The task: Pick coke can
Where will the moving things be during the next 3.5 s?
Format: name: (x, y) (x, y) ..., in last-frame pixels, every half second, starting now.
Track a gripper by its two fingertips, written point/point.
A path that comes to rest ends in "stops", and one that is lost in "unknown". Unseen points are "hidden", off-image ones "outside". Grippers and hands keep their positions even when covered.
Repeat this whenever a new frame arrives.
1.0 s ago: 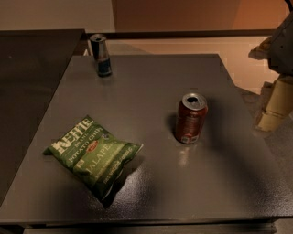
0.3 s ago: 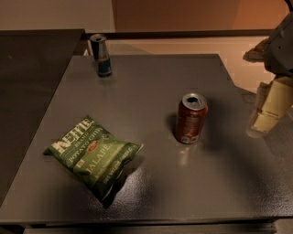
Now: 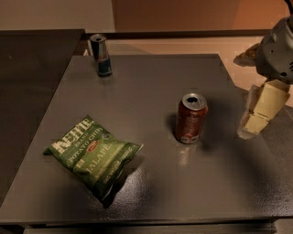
red coke can: (191, 118) (191, 118) (191, 118) (191, 118) (191, 118) (191, 117) (193, 108) (195, 100)
robot gripper: (244, 136)/(235, 61) (225, 138)/(216, 67) (212, 139)/(205, 71) (203, 140)/(196, 74) (194, 138)/(190, 84) (190, 126)/(186, 96) (193, 117)/(190, 86) (195, 108)/(193, 77)

